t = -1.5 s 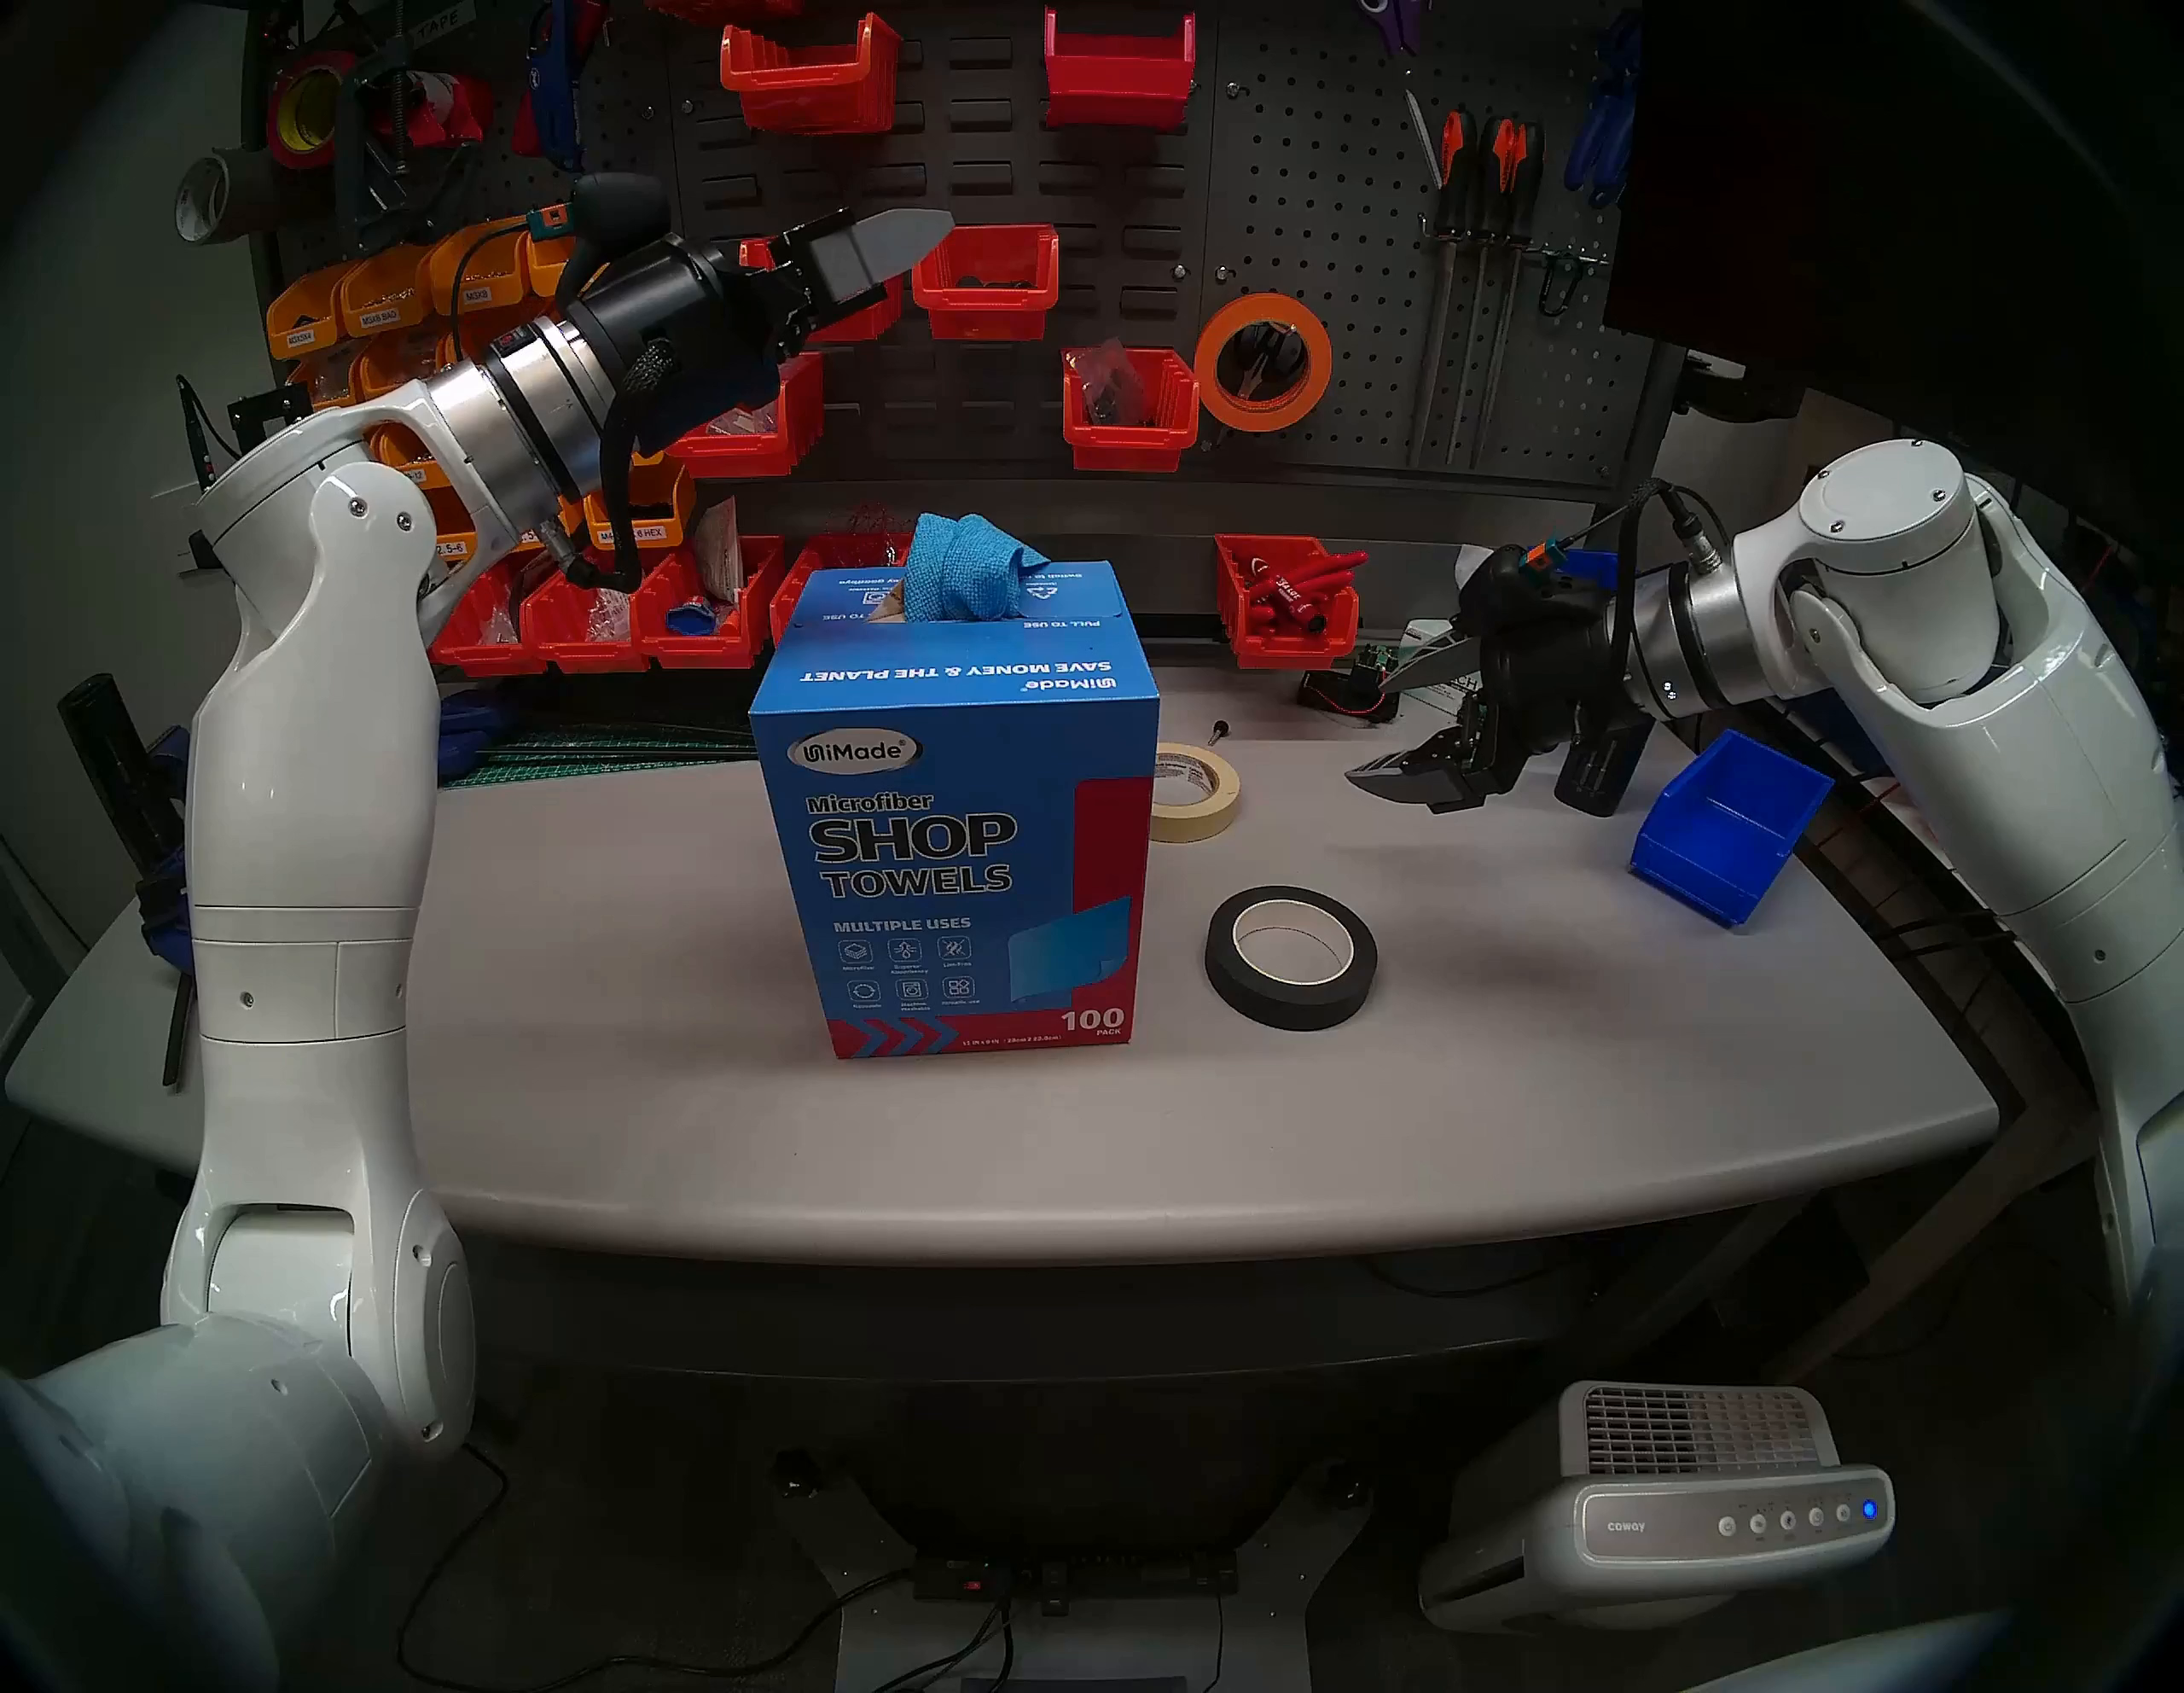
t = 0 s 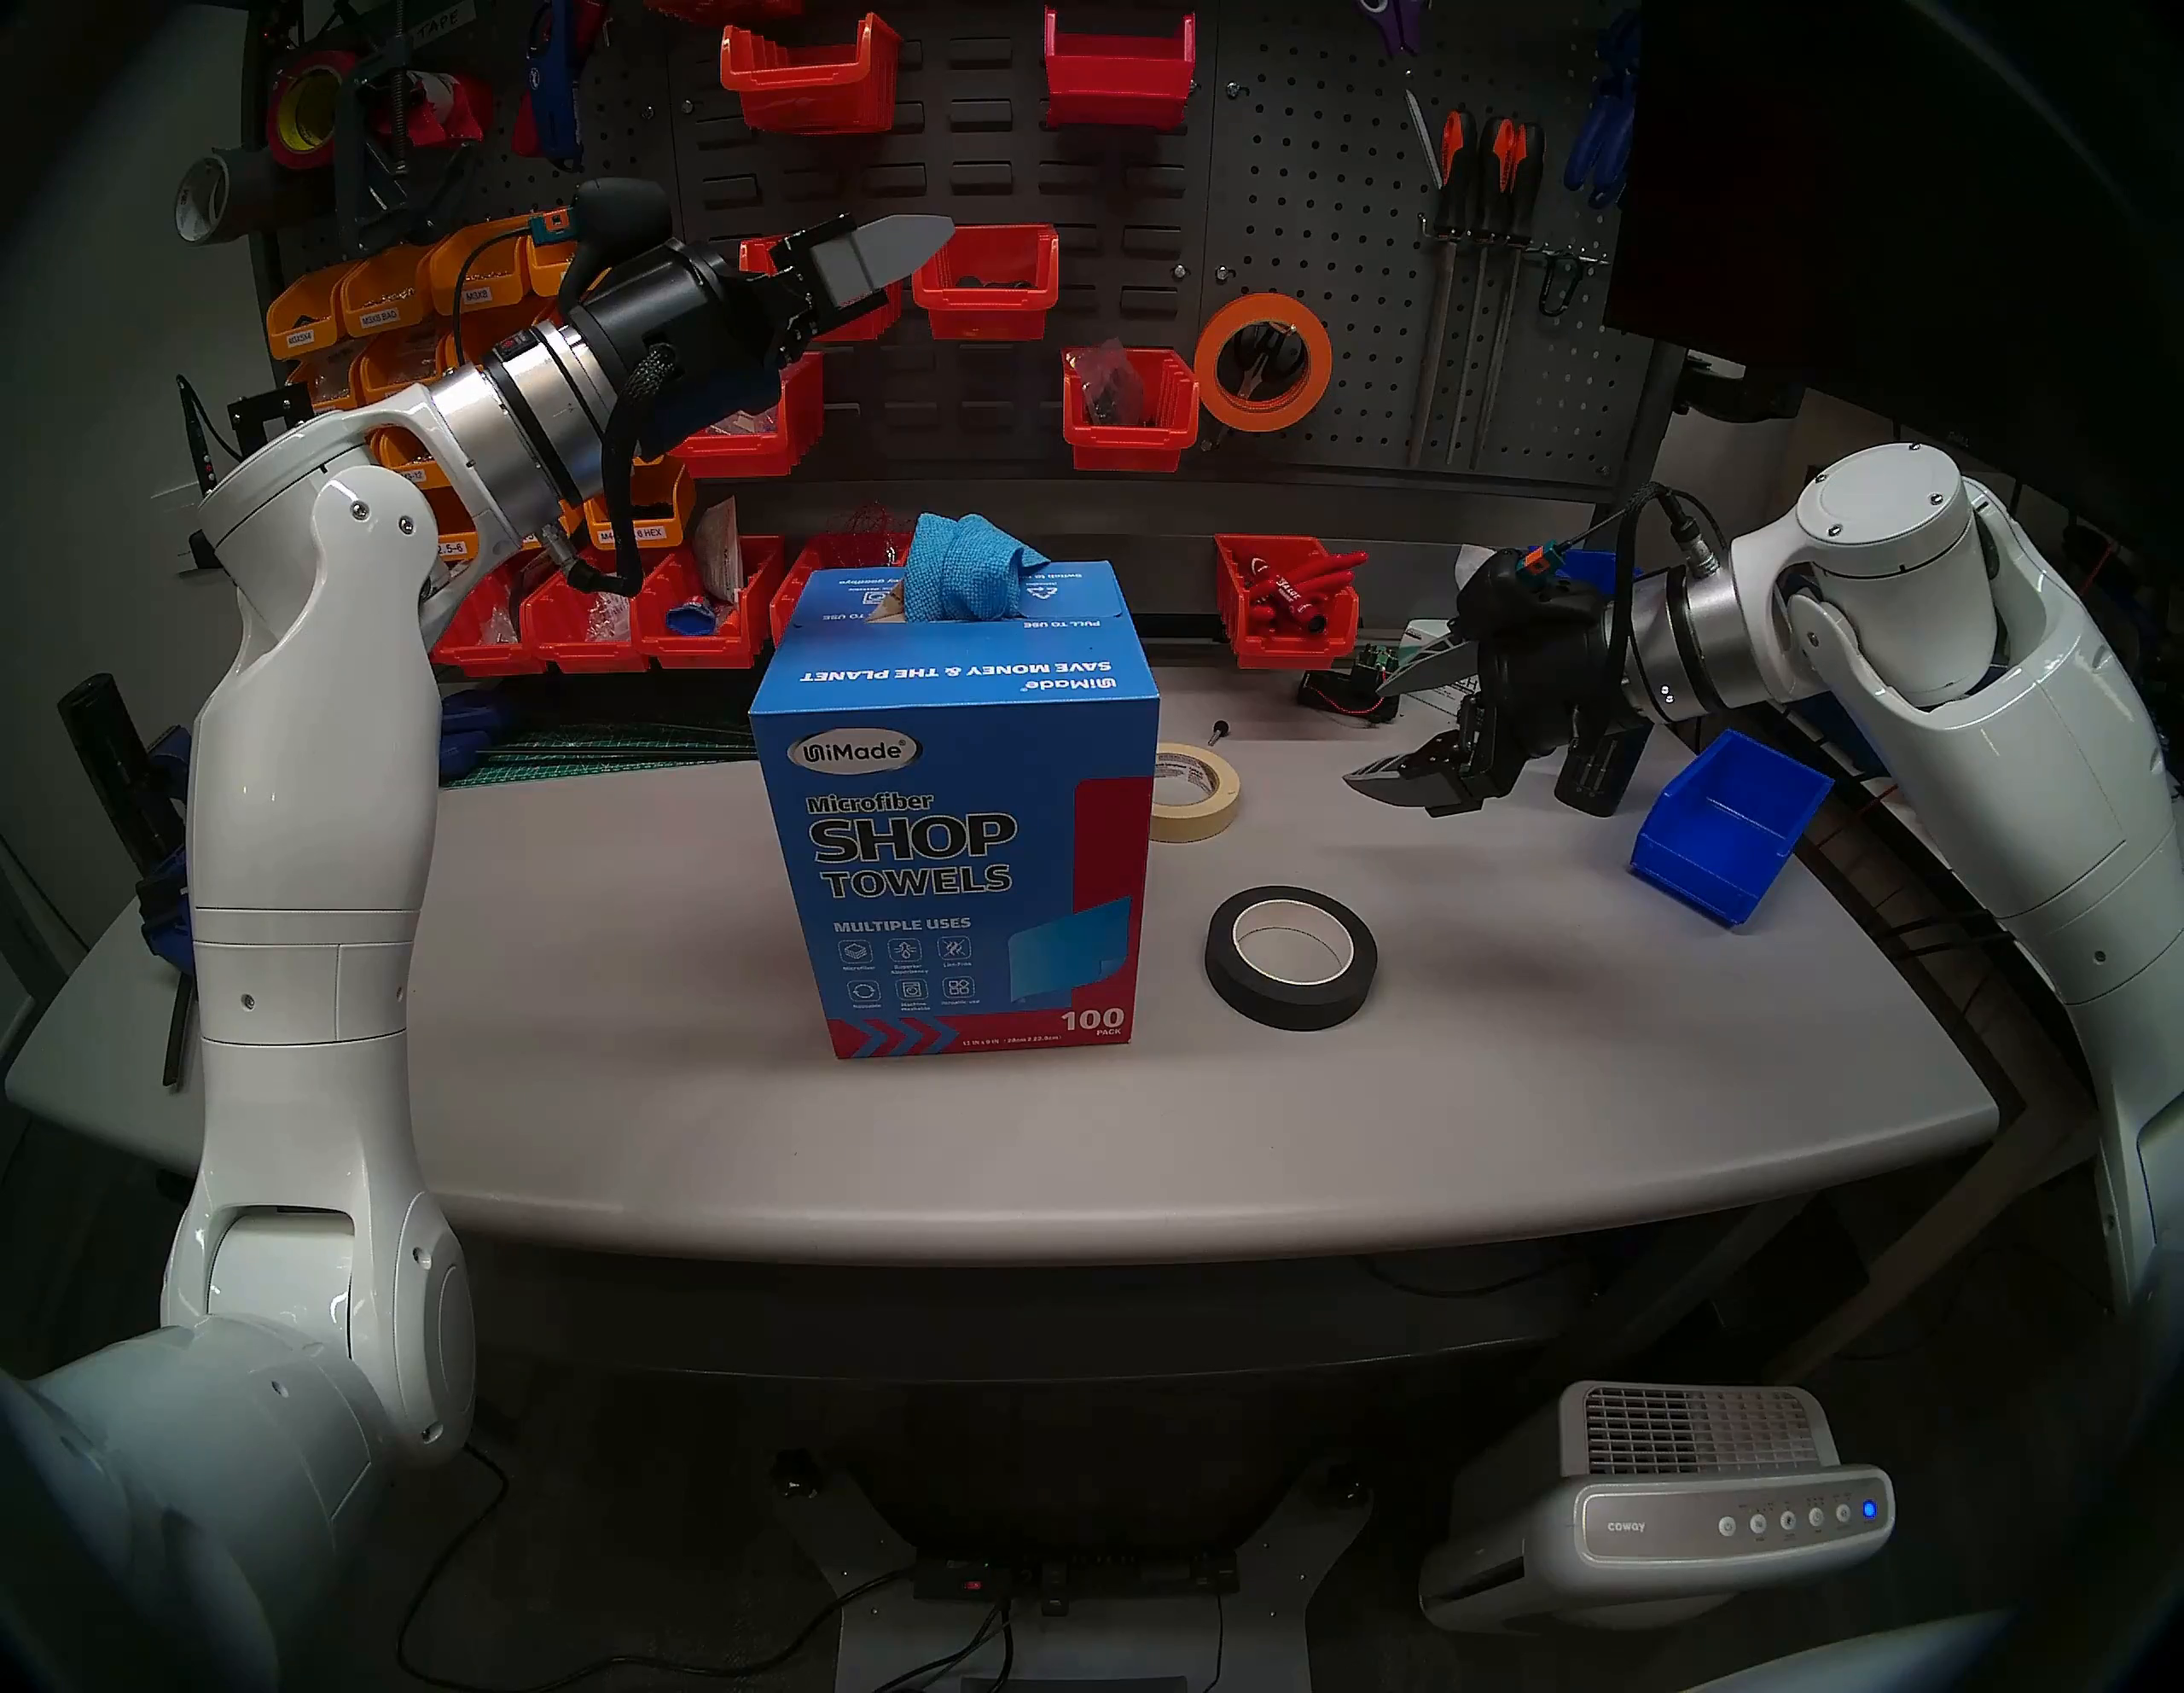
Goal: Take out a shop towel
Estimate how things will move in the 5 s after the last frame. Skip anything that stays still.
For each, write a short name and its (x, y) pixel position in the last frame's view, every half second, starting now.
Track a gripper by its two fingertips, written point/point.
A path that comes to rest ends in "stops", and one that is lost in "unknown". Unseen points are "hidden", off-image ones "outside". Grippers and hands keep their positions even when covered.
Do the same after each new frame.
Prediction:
robot's left gripper: (821, 275)/(877, 247) (822, 275)/(878, 247) (822, 275)/(878, 248) (818, 271)/(872, 241) (806, 265)/(862, 239) (741, 290)/(798, 271) (725, 313)/(777, 293) (690, 334)/(733, 312) (705, 361)/(744, 344) (695, 421)/(726, 403) (734, 503)/(766, 522)
robot's right gripper: (1441, 684)/(1413, 768) (1442, 687)/(1413, 771) (1450, 684)/(1418, 765) (1447, 676)/(1414, 756) (1443, 652)/(1405, 732) (1456, 550)/(1405, 622) (1449, 479)/(1392, 546) (1376, 441)/(1312, 509) (1246, 418)/(1177, 483) (1168, 351)/(1093, 410) (1142, 326)/(1066, 386)

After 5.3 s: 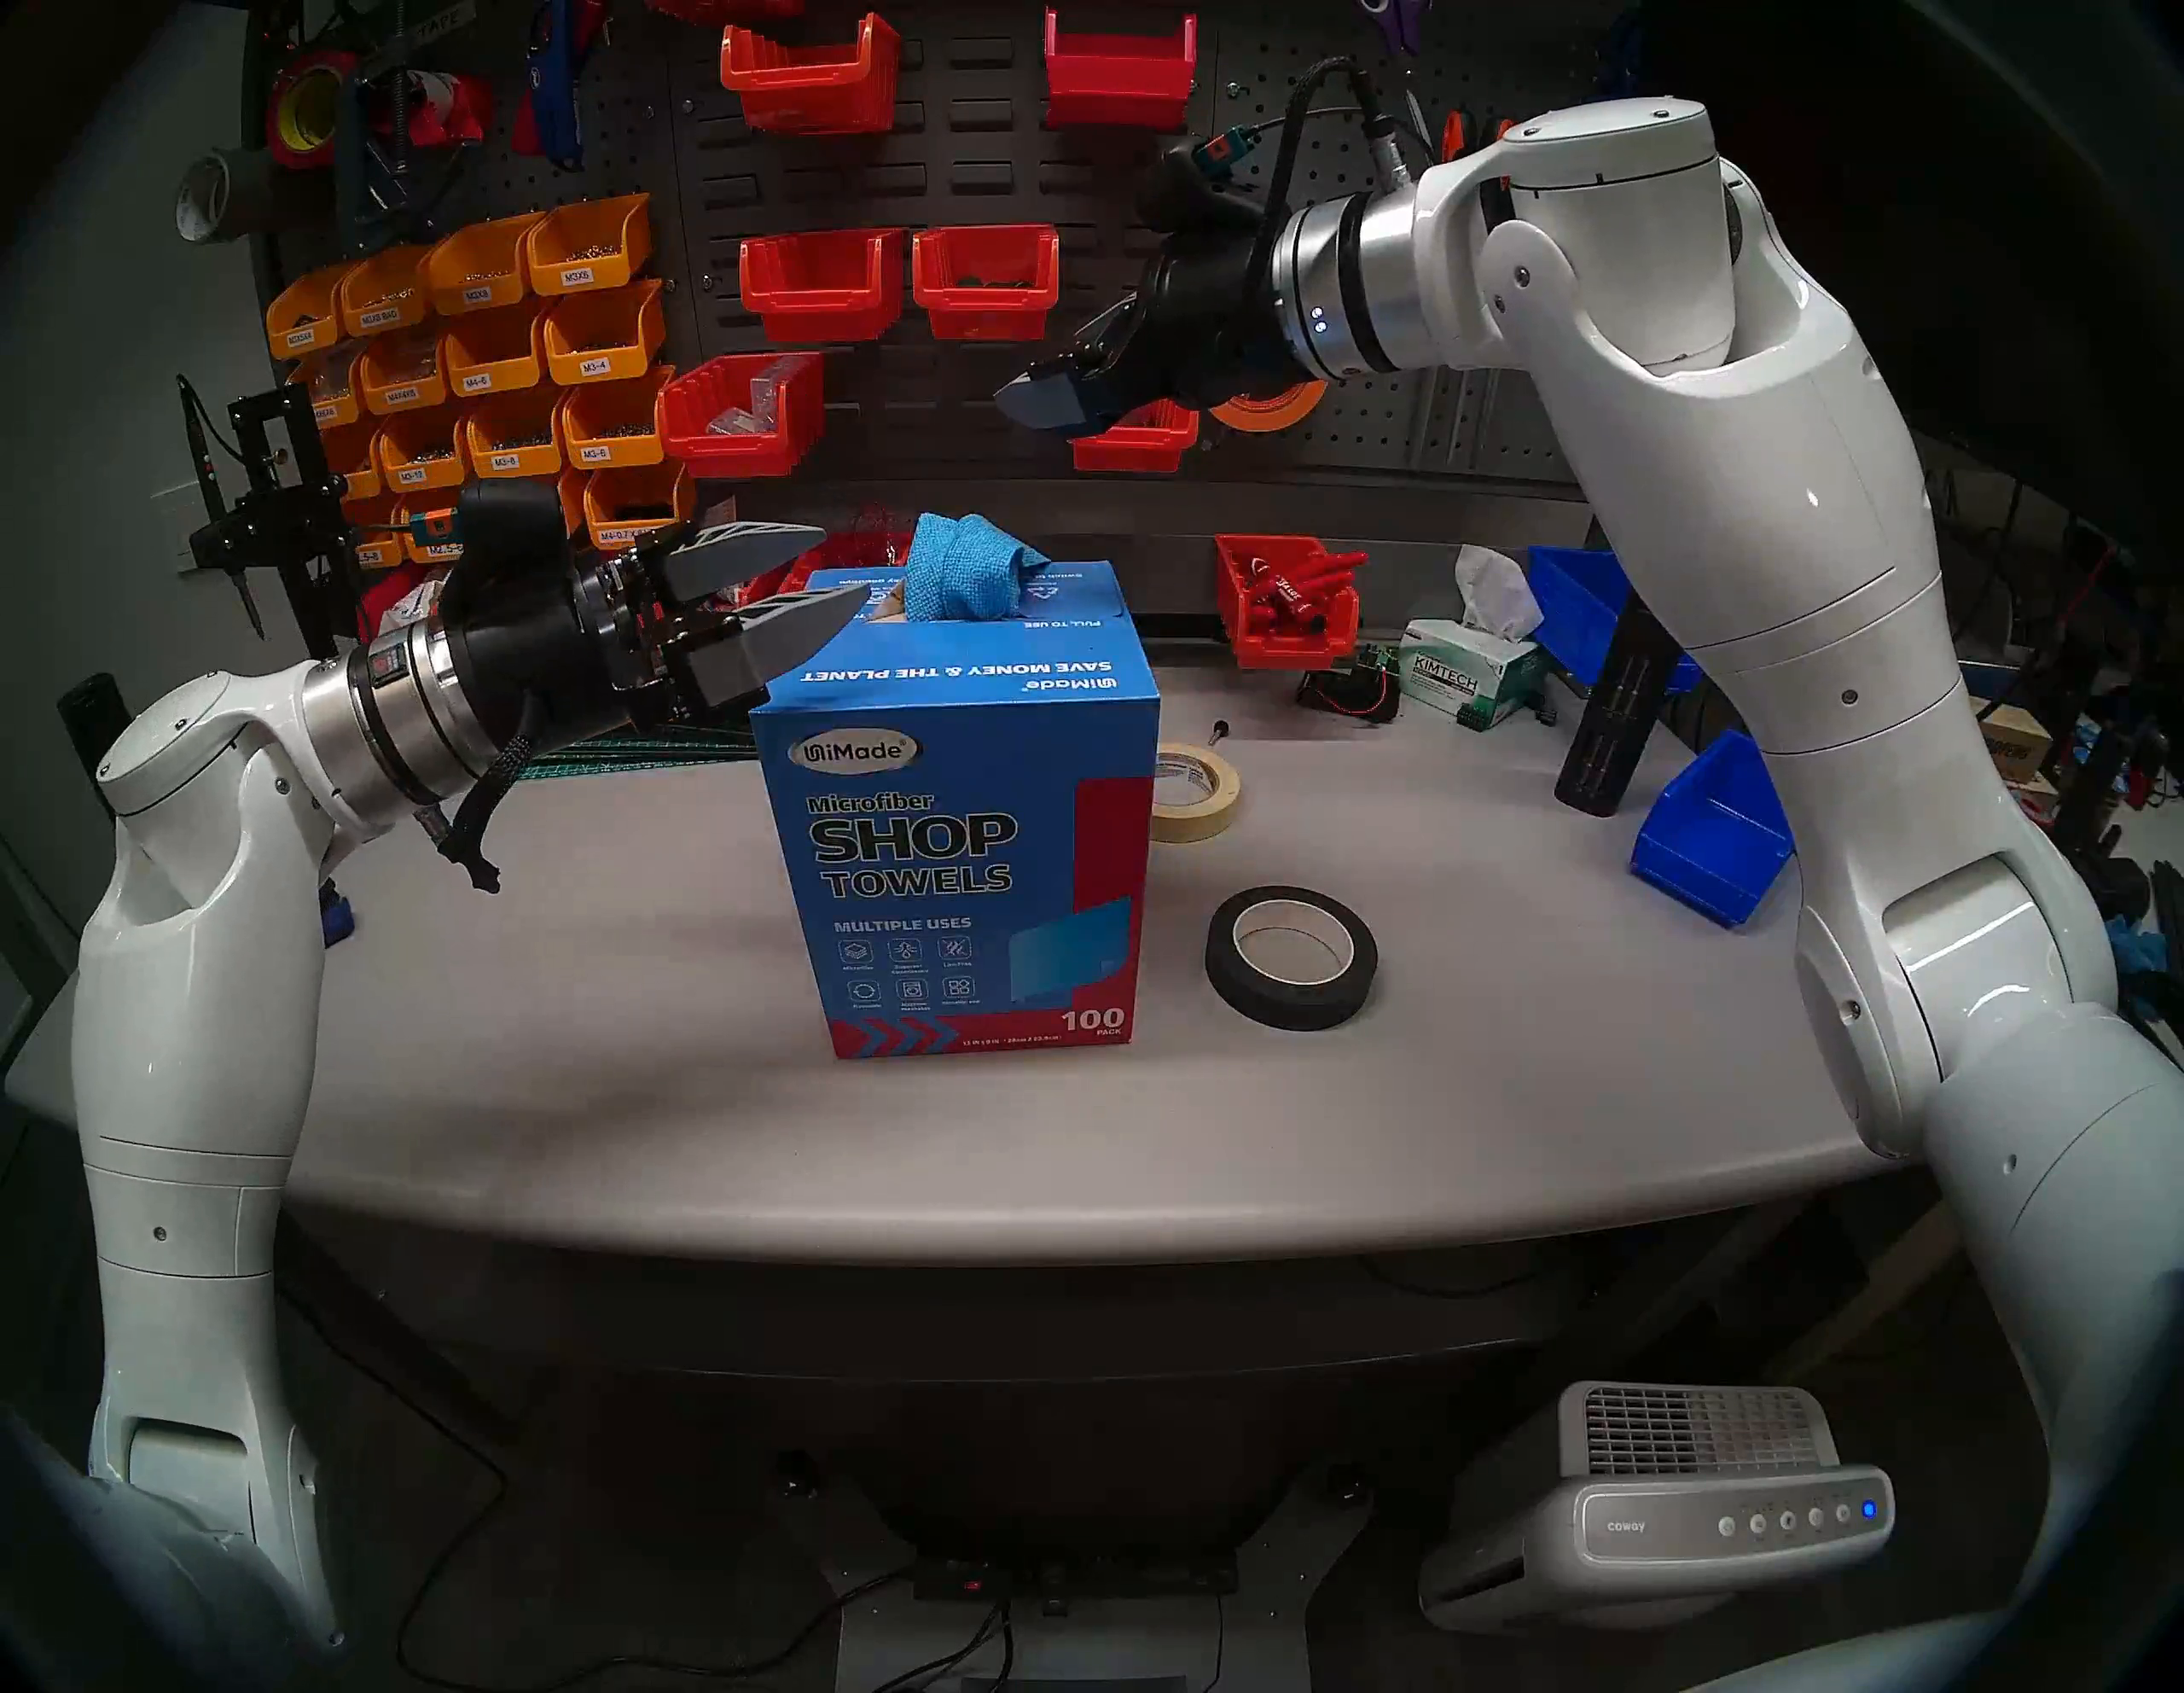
robot's left gripper: (747, 545)/(779, 601) (754, 598)/(780, 665) (815, 596)/(849, 652) (801, 593)/(835, 647) (795, 596)/(827, 652) (802, 599)/(833, 657) (809, 600)/(841, 658) stops
robot's right gripper: (1138, 323)/(1062, 384) (1127, 326)/(1051, 387) (1122, 333)/(1047, 391) (1078, 345)/(1008, 386) (1027, 346)/(969, 387) (1052, 388)/(999, 430) (1056, 473)/(1006, 517) (1077, 466)/(1024, 506) (1066, 503)/(1012, 539) (1055, 521)/(1000, 558) (1034, 534)/(1032, 535)

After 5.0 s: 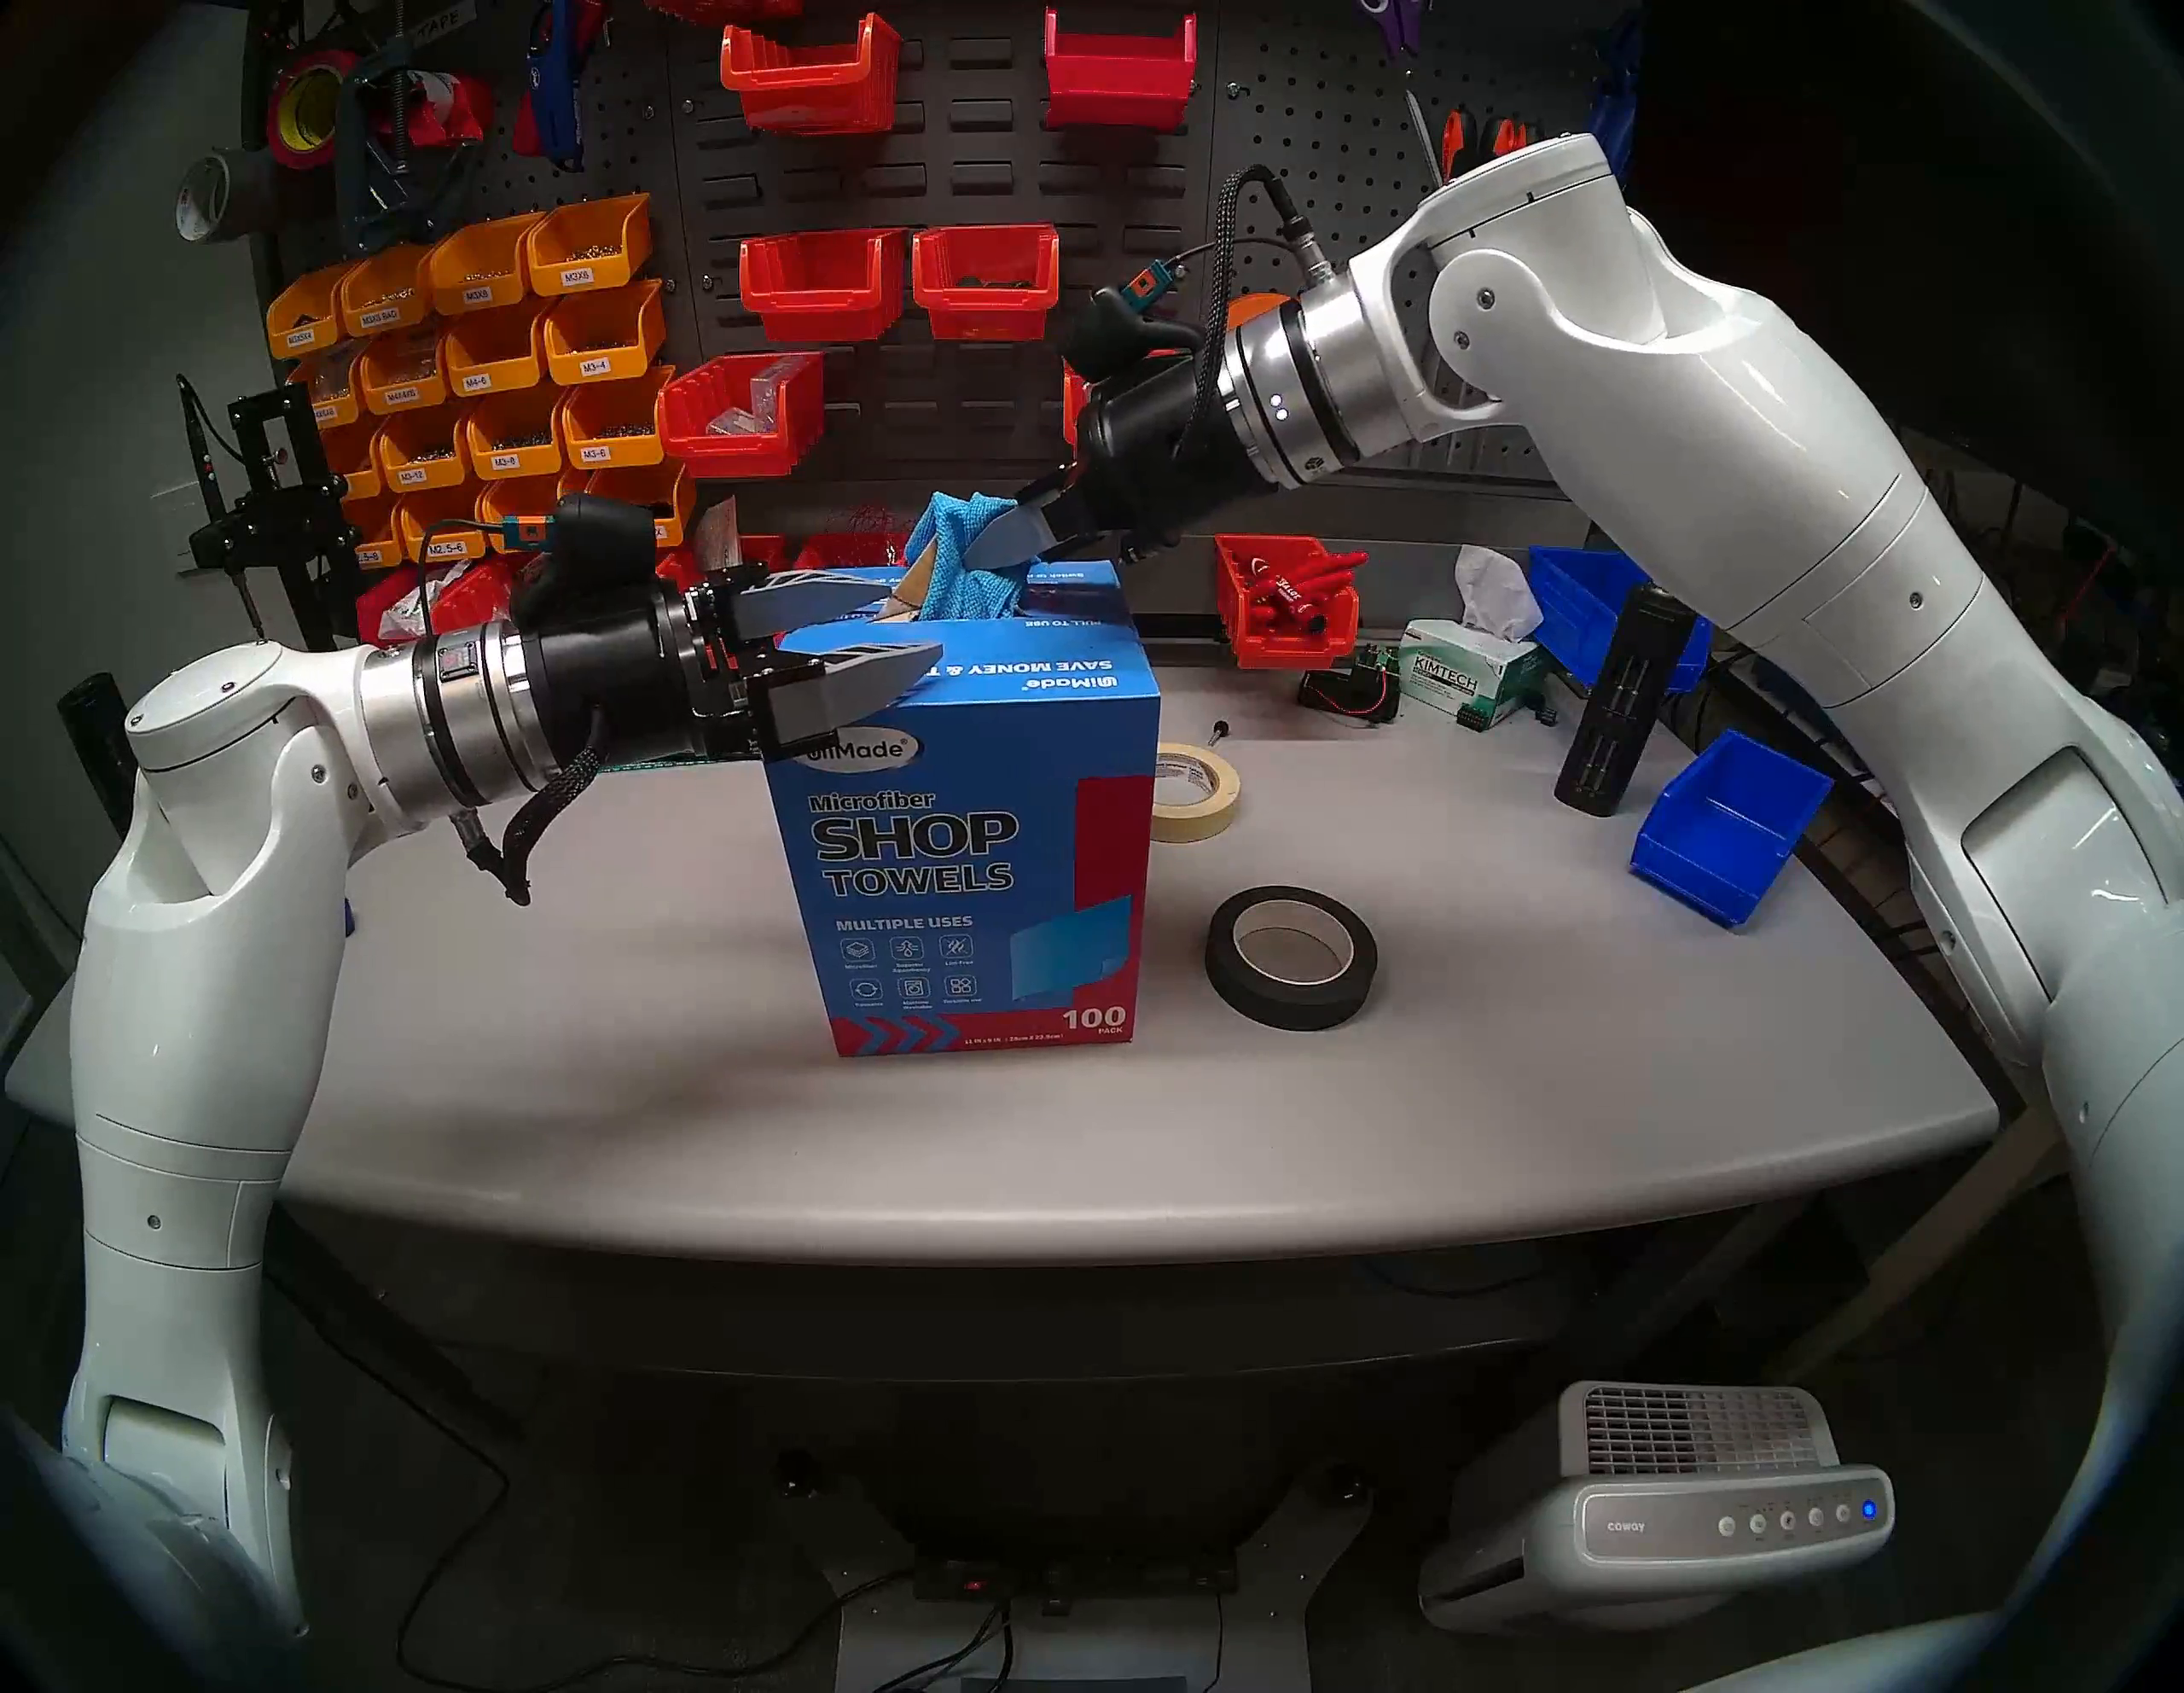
blue shop towel: (969, 556) (976, 558) (982, 559) (975, 548) (967, 537) (966, 506) (975, 484) (979, 483) (983, 485) (989, 491) (997, 495)
robot's right gripper: (1034, 533)/(1033, 533) (1045, 469)/(1033, 477) (1071, 462)/(1013, 498) (1041, 487)/(1039, 488) (1029, 451)/(1028, 452) (1036, 382)/(1034, 383) (1053, 334)/(1051, 335) (1056, 333)/(1054, 334) (1063, 336)/(1061, 336) (1073, 345)/(1071, 347) (1080, 363)/(1079, 364)

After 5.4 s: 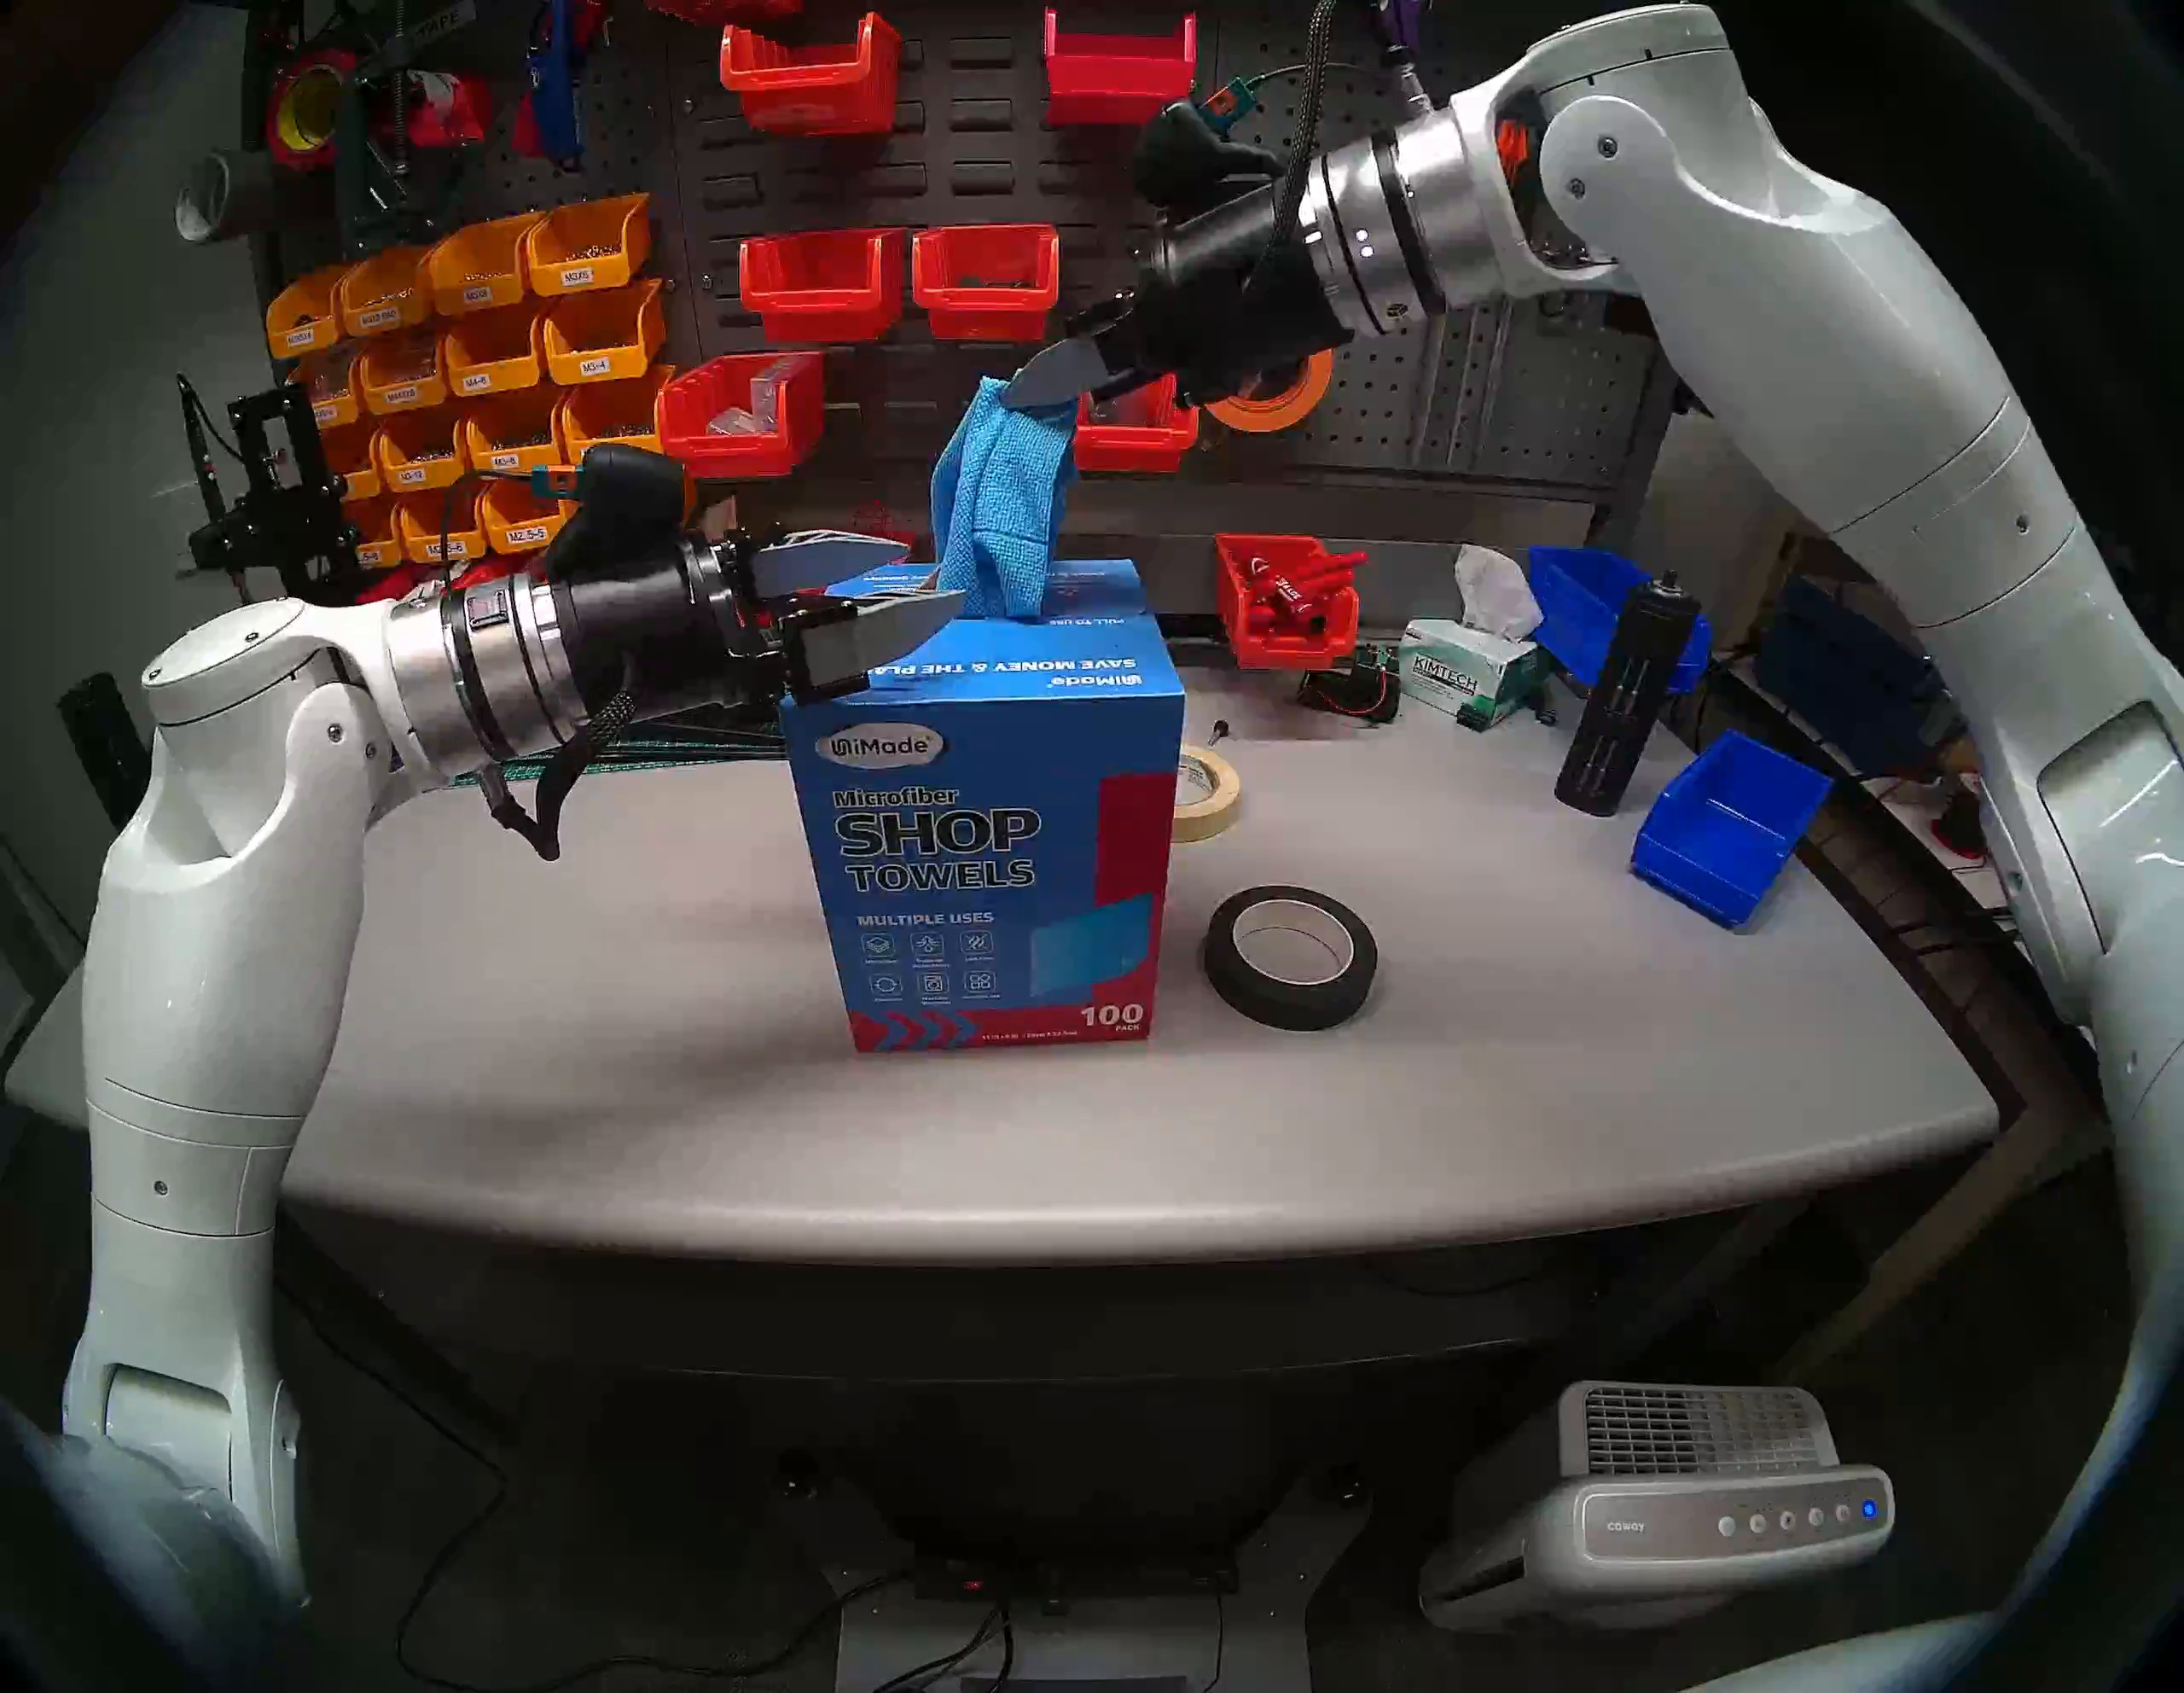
blue shop towel: (1003, 498) (997, 484) (988, 463) (988, 455) (990, 454) (998, 459) (989, 458) (975, 452) (981, 451) (986, 493) (990, 546)
robot's left gripper: (833, 561)/(879, 611) (882, 572)/(924, 619) (889, 566)/(931, 615) (897, 527)/(946, 571) (921, 522)/(977, 556) (952, 522)/(988, 544) (954, 532)/(955, 534) stops
robot's right gripper: (1085, 368)/(1084, 369) (1082, 352)/(1081, 353) (1064, 297)/(1062, 298) (1066, 280)/(1063, 281) (1074, 281)/(1072, 281) (1083, 281)/(1081, 282) (1076, 277)/(1075, 278) (1054, 261)/(1052, 262) (1071, 259)/(1069, 260) (1094, 186)/(1091, 187) (1121, 103)/(1068, 122)

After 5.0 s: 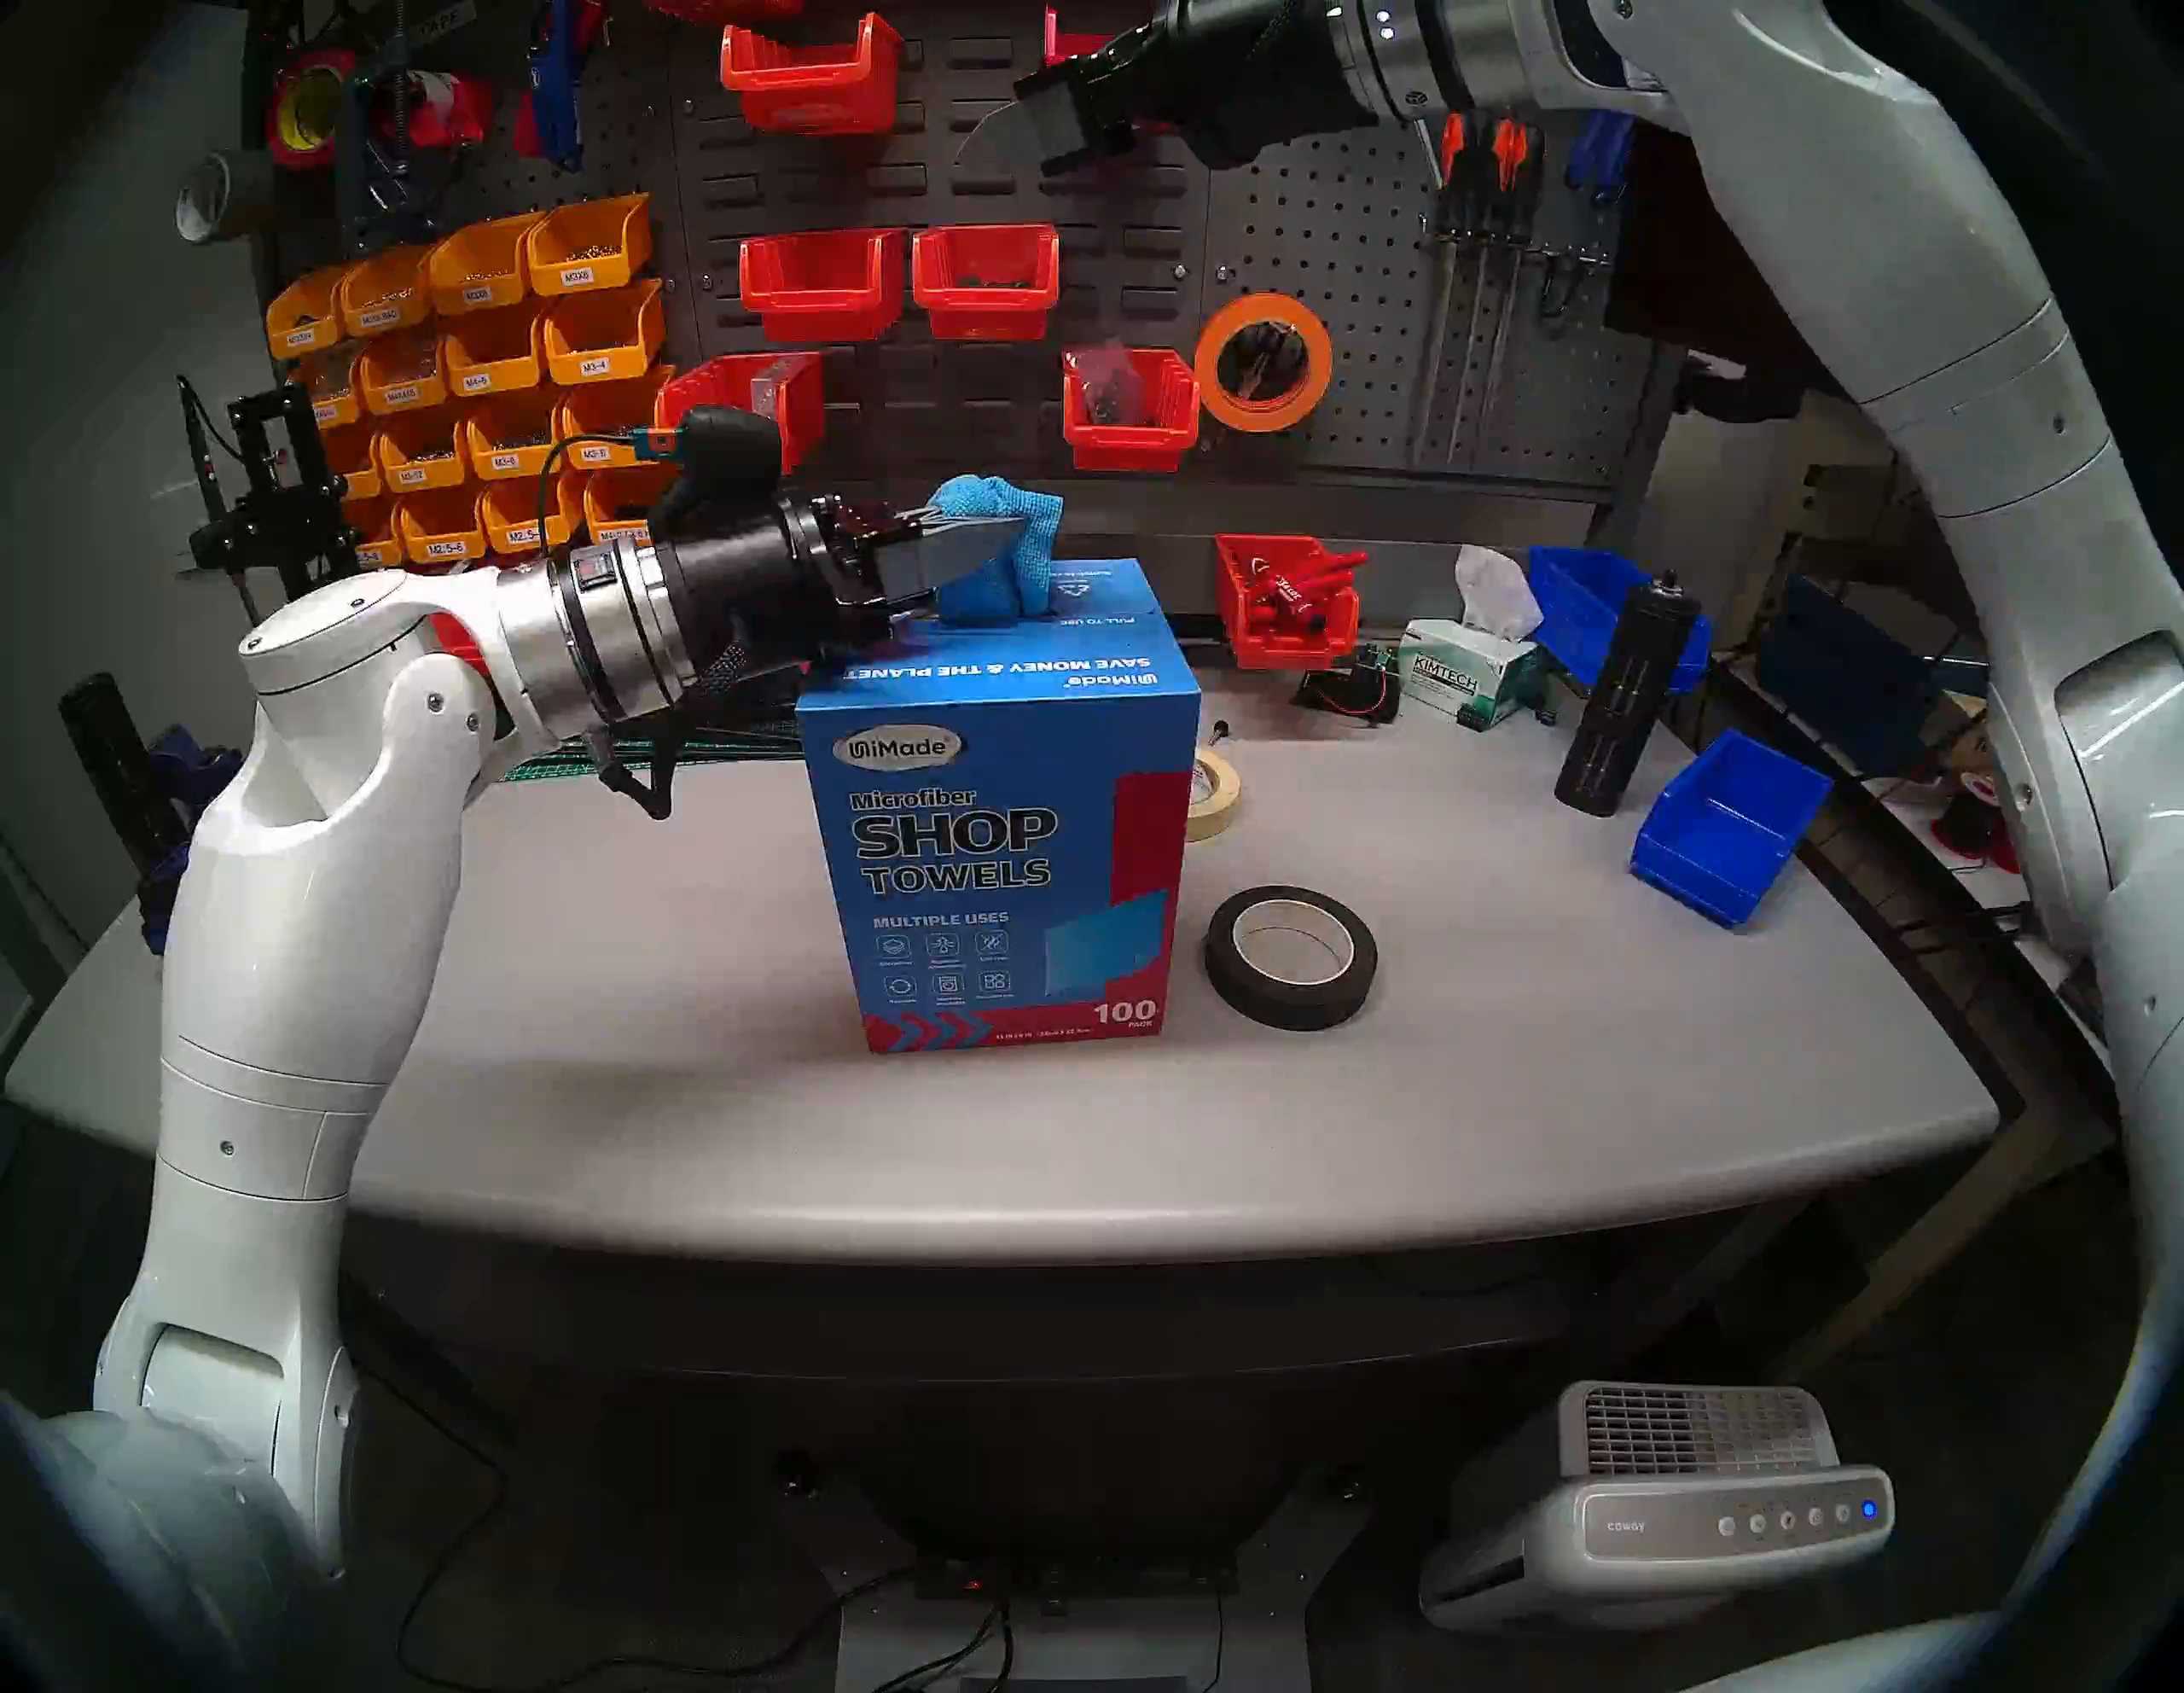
robot's left gripper: (946, 538)/(948, 539) (950, 537)/(952, 539) (936, 507)/(994, 550) (943, 511)/(998, 560) (960, 532)/(962, 534) (963, 526)/(965, 529) (966, 523)/(968, 527) (951, 521)/(954, 524) (944, 521)/(947, 524) (942, 524)/(944, 527) (914, 493)/(916, 496)
robot's right gripper: (1121, 103)/(1068, 122) (1140, 236)/(1063, 277) (1147, 258)/(1072, 301) (1147, 268)/(1073, 312) (1142, 283)/(1069, 322) (1122, 336)/(1057, 371) (1182, 345)/(1126, 383) (1168, 390)/(1116, 432) (1134, 385)/(1081, 428) (1124, 370)/(1071, 417) (1165, 355)/(1116, 411)

